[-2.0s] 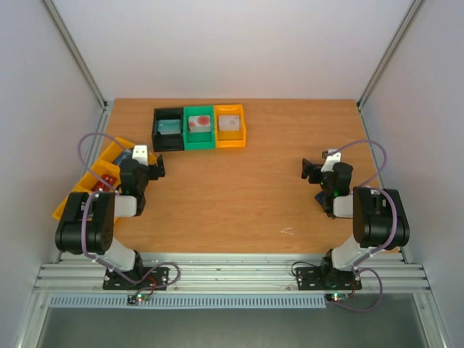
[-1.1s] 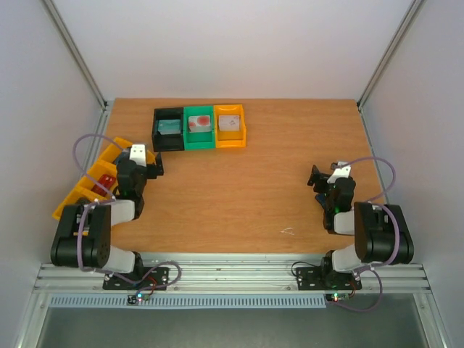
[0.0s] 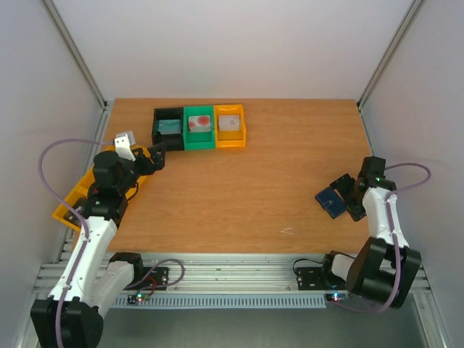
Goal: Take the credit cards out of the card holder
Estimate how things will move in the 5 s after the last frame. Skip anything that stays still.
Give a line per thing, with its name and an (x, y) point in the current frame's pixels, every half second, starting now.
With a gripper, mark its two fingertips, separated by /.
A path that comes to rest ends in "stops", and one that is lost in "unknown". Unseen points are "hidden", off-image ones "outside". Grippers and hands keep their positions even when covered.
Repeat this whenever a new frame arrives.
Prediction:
dark blue card holder: (331, 202) (331, 202) (321, 188) (297, 180) (227, 182) (209, 167) (192, 152) (188, 140) (187, 138) (192, 141) (203, 145)
robot's left gripper: (141, 148)/(164, 144) (146, 151)/(168, 149) (153, 150)/(175, 150) (173, 153)/(191, 162) (198, 175)/(202, 201) (201, 198)/(201, 201) (190, 163)/(192, 165) (190, 151)/(193, 152) (190, 151)/(192, 151) (190, 153)/(193, 153) (205, 160)/(206, 161)
robot's right gripper: (333, 191)/(355, 209) (334, 204)/(348, 222) (332, 195)/(332, 196) (311, 172)/(311, 172) (237, 174)/(237, 173) (214, 181)/(214, 181) (220, 146)/(232, 131) (193, 142)/(202, 135) (193, 139)/(199, 134) (199, 139)/(199, 139) (241, 149)/(249, 140)

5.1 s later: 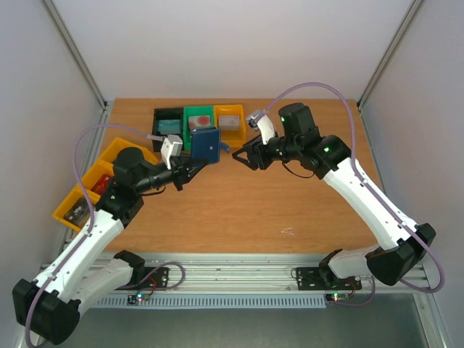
dark blue card holder: (206, 146) (200, 150) (197, 168) (199, 175) (212, 170) hidden (199, 167) (199, 174) (198, 185) stops
robot's left gripper: (205, 158)/(206, 160) (200, 163)/(202, 166) (197, 178)/(198, 181) (199, 187)/(199, 191) (193, 160)/(204, 182) (190, 158)/(207, 181) (176, 153)/(200, 173) (188, 171)/(198, 187) (197, 180)/(197, 180) stops
robot's right gripper: (235, 157)/(244, 144) (218, 167)/(226, 149) (213, 173)/(218, 154) (204, 190)/(204, 169) (214, 169)/(216, 167) (208, 164)/(211, 162) (208, 163)/(211, 161) (217, 187)/(218, 183) (217, 194)/(223, 182) (223, 198)/(230, 179) (221, 194)/(229, 174)

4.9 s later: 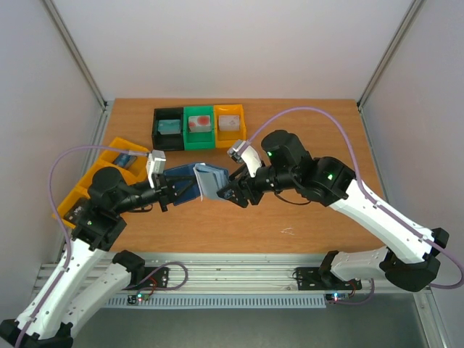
dark blue card holder: (197, 183) (199, 183) (199, 184) (199, 186) (205, 184) (225, 173) (228, 180) (202, 182) (198, 183) (197, 185) (196, 181)
blue credit card: hidden hidden (213, 183) (212, 186) (218, 183) (236, 171) hidden hidden (208, 186) stops
robot's left gripper: (196, 177)/(197, 177) (198, 179)/(198, 179) (192, 169)/(201, 189) (195, 174)/(195, 174) (196, 175)/(197, 176) (153, 165)/(161, 165) (198, 176)/(201, 180) (204, 178)/(206, 180) (195, 179)/(198, 182) (198, 184)/(200, 192) (198, 172)/(198, 172)
robot's right gripper: (221, 195)/(229, 175) (211, 184)/(218, 169) (205, 180)/(206, 178) (206, 187)/(208, 180) (216, 185)/(218, 182) (252, 170)/(254, 168) (235, 179)/(237, 177) (207, 182)/(210, 180) (207, 184)/(209, 182) (211, 192)/(212, 188) (210, 180)/(211, 176)

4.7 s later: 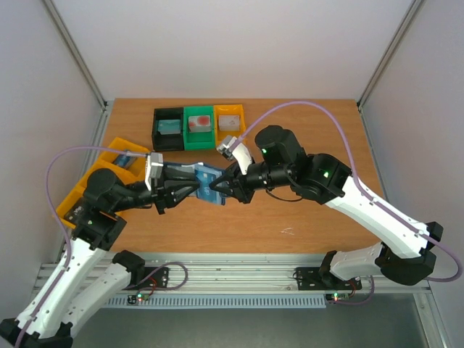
dark blue card holder: (196, 183) (196, 179) (196, 178) (198, 188) (201, 191) (201, 187) (203, 187) (206, 185) (203, 182) stops
blue credit card: (210, 187) (207, 186) (205, 187) (207, 196) (210, 199) (211, 195) (214, 193) (217, 191) (213, 188) (209, 188) (206, 188)
robot's left gripper: (199, 178)/(200, 184) (196, 172)/(196, 172) (195, 175)/(195, 175) (198, 186)/(198, 190) (201, 191)/(201, 198) (202, 189)/(202, 189) (197, 188)/(197, 188) (202, 193)/(202, 193) (205, 190)/(206, 198) (205, 189)/(205, 189) (203, 189)/(203, 189)
robot's right gripper: (210, 186)/(211, 183) (211, 180)/(212, 176) (209, 187)/(210, 183) (211, 197)/(211, 193) (214, 200)/(214, 196) (214, 196)/(215, 192) (212, 194)/(213, 190) (222, 192)/(222, 188) (218, 191)/(219, 188) (211, 191)/(212, 184) (215, 192)/(216, 187)

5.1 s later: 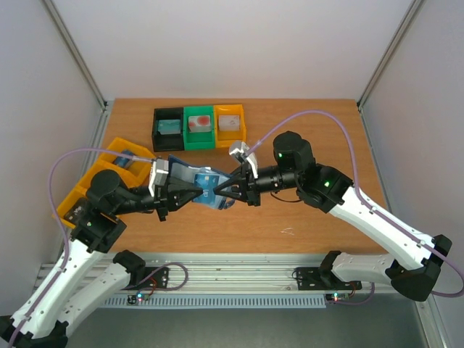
dark blue card holder: (201, 183) (202, 187) (203, 189) (208, 187) (233, 173) (250, 160) (252, 153) (256, 141) (265, 116) (263, 111) (261, 114)
blue credit card: (206, 189) (208, 192) (210, 195) (208, 193) (198, 178) (185, 166) (169, 158) (164, 146) (157, 120) (132, 124) (124, 130)
robot's left gripper: (202, 189)/(202, 189) (199, 189)/(200, 194) (200, 191)/(200, 191) (198, 191)/(198, 191) (195, 186)/(195, 186) (176, 165)/(176, 165) (161, 159)/(161, 159) (159, 147)/(159, 147) (156, 111)/(156, 111) (126, 124)/(126, 124) (123, 130)/(123, 130)
robot's right gripper: (215, 190)/(215, 187) (218, 194)/(218, 191) (220, 197)/(219, 194) (222, 195)/(222, 192) (231, 195)/(231, 192) (267, 171)/(269, 169) (261, 163)/(263, 162) (263, 148)/(265, 148) (275, 116)/(277, 116) (273, 115)/(275, 116) (268, 119)/(270, 120)

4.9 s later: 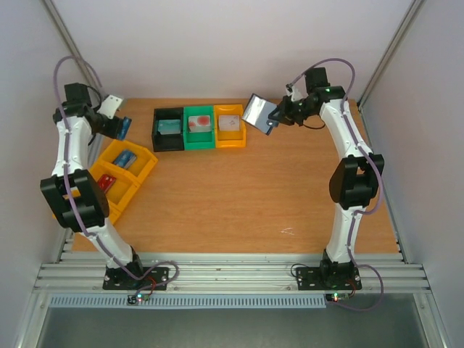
dark blue card holder: (261, 114) (260, 117) (260, 119) (259, 119) (258, 119) (257, 119) (257, 120) (257, 120) stops
blue credit card: (124, 128) (122, 140) (119, 147) (122, 152) (123, 154) (123, 155) (123, 156) (124, 158) (125, 159) hidden hidden
robot's left gripper: (121, 126)/(121, 126) (121, 139)/(121, 139) (119, 144)/(119, 144) (121, 151)/(121, 151) (122, 153)/(122, 153) (122, 154)/(122, 154) (121, 154)/(121, 154) (117, 152)/(120, 154) (121, 144)/(127, 149) (139, 163)/(139, 164) (133, 165)/(133, 165)
robot's right gripper: (270, 118)/(271, 118) (268, 123)/(270, 123) (269, 122)/(270, 122) (268, 122)/(270, 122) (268, 122)/(270, 122) (267, 123)/(269, 123) (267, 123)/(269, 123) (267, 123)/(269, 123) (266, 124)/(267, 124) stops

